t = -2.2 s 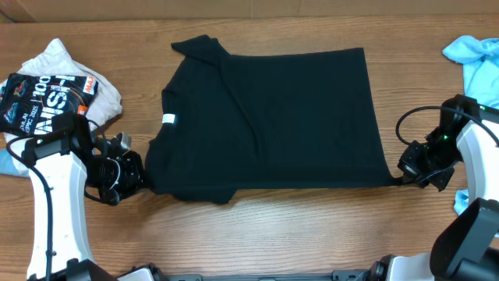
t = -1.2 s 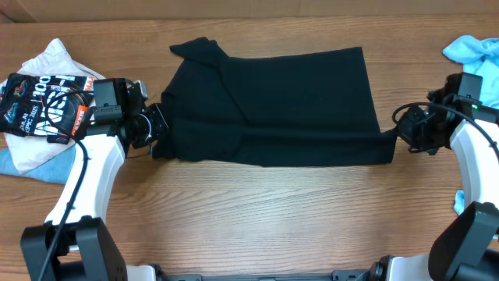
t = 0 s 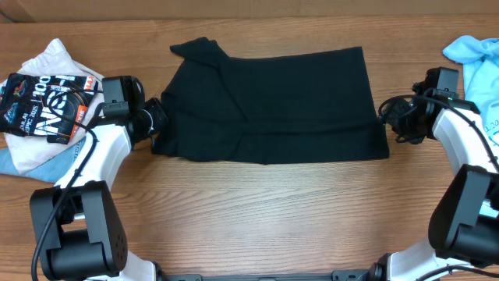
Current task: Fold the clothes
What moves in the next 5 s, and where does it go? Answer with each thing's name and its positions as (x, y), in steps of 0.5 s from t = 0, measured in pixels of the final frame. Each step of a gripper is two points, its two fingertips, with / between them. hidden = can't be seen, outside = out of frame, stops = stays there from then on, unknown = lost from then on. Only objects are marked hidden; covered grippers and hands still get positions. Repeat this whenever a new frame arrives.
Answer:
robot's left gripper: (157, 121)/(169, 113) (163, 147)/(181, 134) (168, 138)/(183, 128) (168, 145)/(182, 137) (167, 132)/(182, 124) (175, 145)/(190, 137) (187, 138)/(187, 138) (180, 116)/(188, 112) (167, 143)/(178, 138) (163, 141)/(176, 135) (162, 149)/(179, 142)
robot's right gripper: (378, 118)/(397, 129) (374, 127)/(397, 141) (376, 130)/(398, 144) (375, 133)/(398, 147) (375, 133)/(398, 147) (375, 133)/(398, 147) (375, 133)/(398, 147) (375, 133)/(398, 147) (375, 136)/(398, 150) (374, 141)/(397, 155) (371, 144)/(392, 157)

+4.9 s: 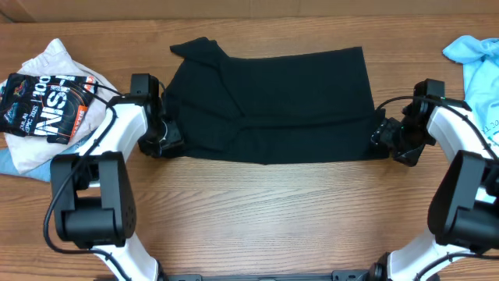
black T-shirt: (269, 109) (268, 110) (259, 125) (248, 147) (246, 148) (246, 148) (246, 148) (246, 148) (253, 144) (257, 140) (257, 140)
robot's left gripper: (162, 149)/(180, 142) (162, 149)/(172, 145) (156, 163)/(156, 163) (140, 193)/(141, 193) (127, 183)/(143, 178) (127, 138)/(152, 124) (139, 131)/(164, 118) (143, 130)/(167, 117) (144, 129)/(167, 116) (146, 88)/(169, 77) (161, 78)/(179, 67)
robot's right gripper: (371, 144)/(393, 158) (376, 147)/(386, 154) (376, 164)/(382, 168) (379, 184)/(384, 187) (385, 161)/(390, 164) (352, 90)/(371, 95) (325, 80)/(348, 82) (335, 82)/(336, 82) (355, 82)/(355, 82) (358, 84)/(358, 84) (358, 85)/(358, 85)

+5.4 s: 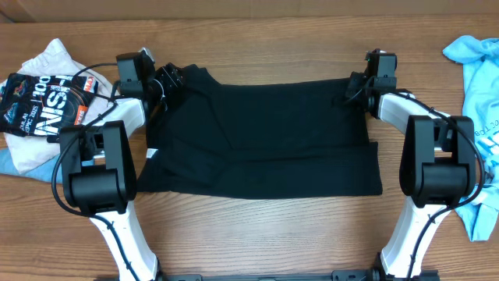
black T-shirt: (257, 140) (258, 140) (261, 139) (263, 140) (263, 147) (264, 153) (264, 155) stops
robot's left gripper: (169, 84)/(184, 72) (178, 73)/(179, 73) (185, 74)/(185, 74) (184, 84)/(184, 84) (184, 117)/(184, 117) (173, 115)/(173, 115) (167, 131)/(167, 131) (175, 140)/(175, 140) (178, 155)/(178, 155) (172, 165)/(184, 159) (173, 148)/(182, 144)
robot's right gripper: (358, 85)/(358, 85) (358, 86)/(358, 86) (372, 88)/(373, 89) (384, 97)/(384, 97) (389, 115)/(389, 115) (392, 114)/(392, 114) (389, 128)/(390, 128) (389, 142)/(390, 142) (389, 154)/(391, 154) (390, 162)/(392, 163) (386, 163)/(389, 163)

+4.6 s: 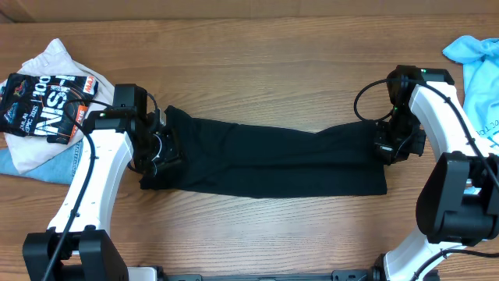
robot's left gripper: (172, 163)/(184, 157) (173, 148)/(182, 144) (176, 145)/(179, 143) (190, 133)/(192, 133) (188, 145)/(189, 144) (185, 151)/(185, 151) (173, 135)/(175, 134) (168, 118)/(174, 115) (150, 104)/(168, 97) (155, 130)/(177, 121) (160, 137)/(182, 128)
robot's right gripper: (390, 162)/(392, 163) (381, 162)/(392, 165) (373, 153)/(380, 155) (355, 125)/(362, 126) (350, 134)/(353, 135) (368, 131)/(372, 133) (371, 132)/(375, 134) (373, 137)/(378, 139) (389, 125)/(400, 130) (377, 149)/(399, 162) (365, 159)/(384, 173)

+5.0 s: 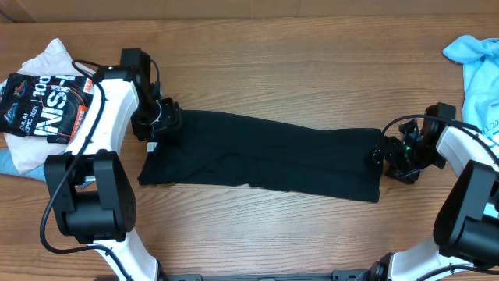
black T-shirt: (261, 155) (261, 155) (263, 154) (264, 151) (253, 149) (244, 148) stops
robot's right gripper: (365, 159)/(384, 173) (364, 164)/(371, 169) (364, 167)/(365, 167) (382, 139)/(383, 139) (309, 130)/(310, 130) (273, 138)/(274, 138) (269, 137)/(270, 137) (253, 147)/(264, 145) (263, 148)/(274, 145) (257, 158)/(259, 158) (241, 169)/(250, 165)

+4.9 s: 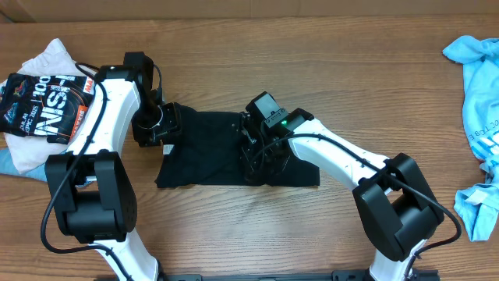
black T-shirt: (241, 148) (241, 148) (241, 148) (241, 148) (240, 149) (203, 154) (205, 156) (207, 158) stops
robot's left gripper: (162, 144)/(183, 136) (160, 146)/(184, 137) (158, 143)/(187, 137) (167, 147)/(192, 143) (181, 148)/(182, 148) (140, 148)/(141, 148) (132, 122)/(132, 122) (202, 134)/(203, 134) (208, 144)/(208, 144) (211, 138)/(211, 138) (221, 140)/(233, 140)
robot's right gripper: (241, 168)/(249, 164) (253, 171)/(260, 168) (269, 137)/(283, 134) (276, 137)/(290, 134) (277, 139)/(291, 136) (300, 123)/(318, 123) (309, 123)/(327, 124) (309, 126)/(327, 126) (301, 132)/(319, 132) (268, 148)/(277, 147) (277, 148)/(286, 148)

